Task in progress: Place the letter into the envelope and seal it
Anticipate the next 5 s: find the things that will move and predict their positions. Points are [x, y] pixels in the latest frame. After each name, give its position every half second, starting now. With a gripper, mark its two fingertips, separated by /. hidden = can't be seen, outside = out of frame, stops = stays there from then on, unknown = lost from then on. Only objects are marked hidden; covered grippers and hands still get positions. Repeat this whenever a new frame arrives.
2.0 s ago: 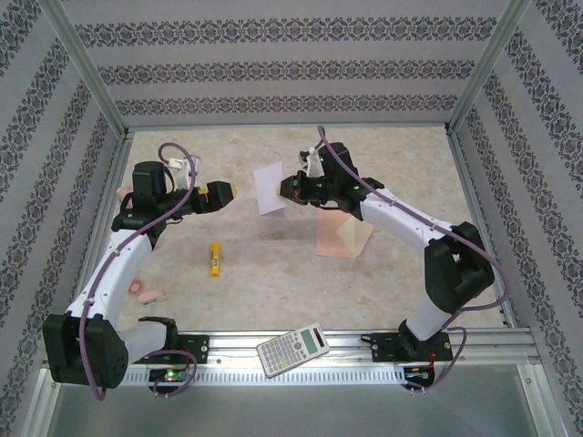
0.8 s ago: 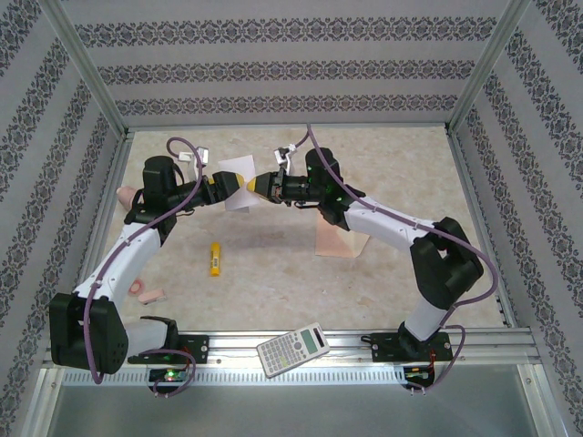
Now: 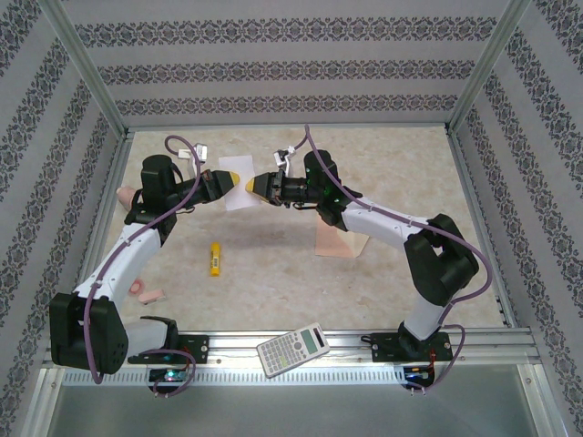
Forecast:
white folded letter: [240, 183] [242, 183] [244, 181] [248, 180] [253, 178] [278, 183] [334, 195] [357, 220] [363, 228] stops
robot's left gripper: [238, 178]/[239, 178] [241, 179]/[241, 179] [244, 176]/[244, 176] [245, 175]/[245, 175] [244, 174]/[246, 174] [233, 169]/[247, 168] [259, 186]/[272, 188] [309, 202]/[309, 202] [329, 208]/[330, 208] [329, 211]/[329, 211] [326, 217]/[326, 217]
robot's right gripper: [246, 188]/[249, 190] [272, 174]/[281, 181] [256, 187]/[259, 190] [255, 186]/[255, 186] [257, 188]/[257, 188] [281, 182]/[281, 183] [340, 198]/[341, 198] [360, 225]/[361, 226] [367, 233]/[367, 233] [367, 236]/[368, 236] [368, 231]/[368, 232]

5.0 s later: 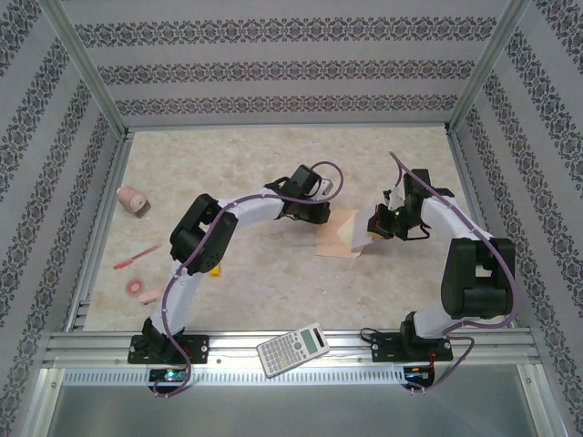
white folded letter: [364, 229] [367, 229] [363, 231] [362, 233] [363, 236] [363, 236] [361, 236] [354, 235] [345, 234] [340, 233] [338, 232]
robot's right gripper: [368, 231]/[368, 232] [371, 229]/[371, 229] [366, 235]/[367, 235] [365, 235]/[366, 236] [369, 240]/[369, 240] [372, 243]/[372, 243] [368, 241]/[368, 241] [362, 240]/[363, 240] [353, 236]/[354, 237] [348, 236]/[348, 236] [346, 237]/[349, 238]

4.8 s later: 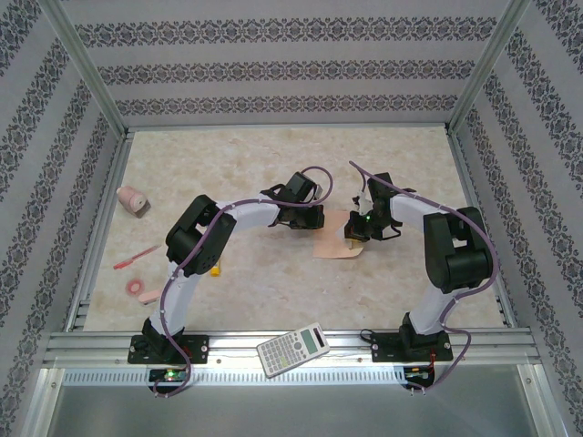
white folded letter: [338, 232] [339, 233] [340, 233] [340, 233] [338, 232] [337, 231] [337, 230] [335, 230] [330, 227] [325, 225] [325, 225]
peach envelope: [339, 234] [340, 234] [341, 234] [341, 234] [341, 234] [339, 233] [335, 232] [328, 229] [324, 228] [319, 227] [318, 227]
robot's left gripper: [321, 224]/[321, 224] [321, 224]/[321, 224] [321, 224]/[321, 224] [321, 224]/[321, 224] [321, 224]/[321, 224] [325, 218]/[325, 218] [307, 219]/[308, 219] [302, 215]/[302, 215] [304, 217]/[305, 217] [302, 215]/[302, 215] [284, 199]/[284, 199]
robot's right gripper: [345, 238]/[346, 238] [347, 234]/[355, 236] [349, 227]/[358, 229] [350, 228]/[358, 230] [351, 228]/[355, 229] [350, 227]/[353, 227] [350, 226]/[352, 226] [349, 225]/[351, 226] [341, 223]/[343, 223] [338, 218]/[339, 219] [337, 219]/[338, 219]

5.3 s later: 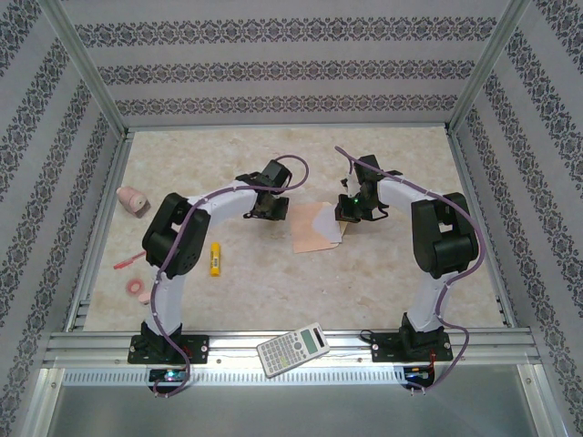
white folded letter: [324, 225] [324, 225] [320, 227] [315, 227] [312, 227] stops
robot's left gripper: [276, 214]/[276, 214] [284, 214]/[284, 214] [286, 213]/[286, 213] [287, 213]/[287, 213] [289, 212]/[290, 212] [285, 221]/[286, 221] [286, 227]/[286, 227] [291, 233]/[291, 233] stops
robot's right gripper: [337, 219]/[338, 219] [336, 220]/[337, 220] [332, 222]/[333, 222] [327, 222]/[328, 222] [323, 221]/[324, 221] [323, 221]/[324, 221] [323, 223]/[324, 223] stops

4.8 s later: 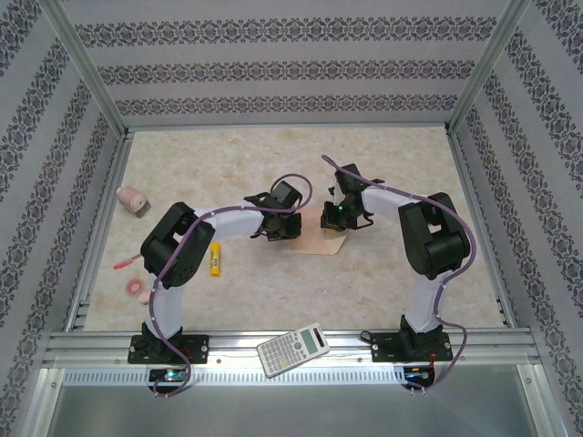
robot's left gripper: [294, 234]/[295, 234] [296, 234]/[296, 234] [284, 222]/[303, 221] [251, 198]/[282, 195] [192, 221]/[225, 213] [186, 253]/[219, 247] [198, 263]/[222, 260] [205, 261]/[223, 260] [208, 261]/[221, 260] stops
robot's right gripper: [323, 227]/[324, 228] [323, 224]/[330, 225] [334, 200]/[347, 203] [326, 207]/[354, 213] [313, 213]/[341, 218] [311, 218]/[338, 225] stops

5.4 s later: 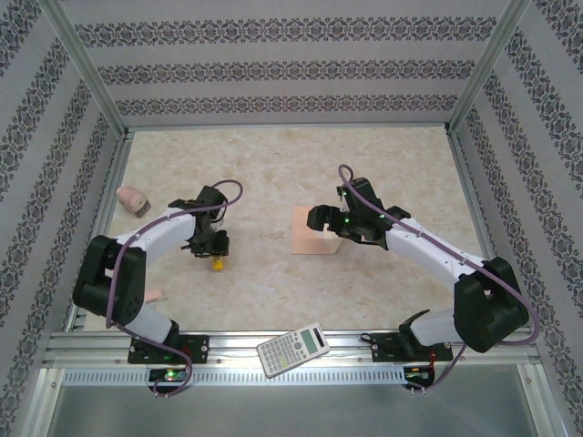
yellow glue stick: [218, 253] [244, 230] [263, 208] [269, 187] [274, 187] [278, 195] [278, 198] stops
robot's left gripper: [215, 254]/[222, 254] [245, 231]/[250, 232] [265, 209]/[269, 211] [269, 179]/[272, 180] [275, 188]/[278, 190] [280, 199]/[282, 200] [280, 204]/[283, 206] stops
robot's right gripper: [312, 221]/[337, 228] [321, 205]/[347, 213] [310, 195]/[327, 201] [295, 206]/[309, 210] [299, 188]/[315, 188] [295, 184]/[309, 184] [283, 188]/[297, 187] [280, 185]/[291, 184] [279, 184]/[287, 183] stops

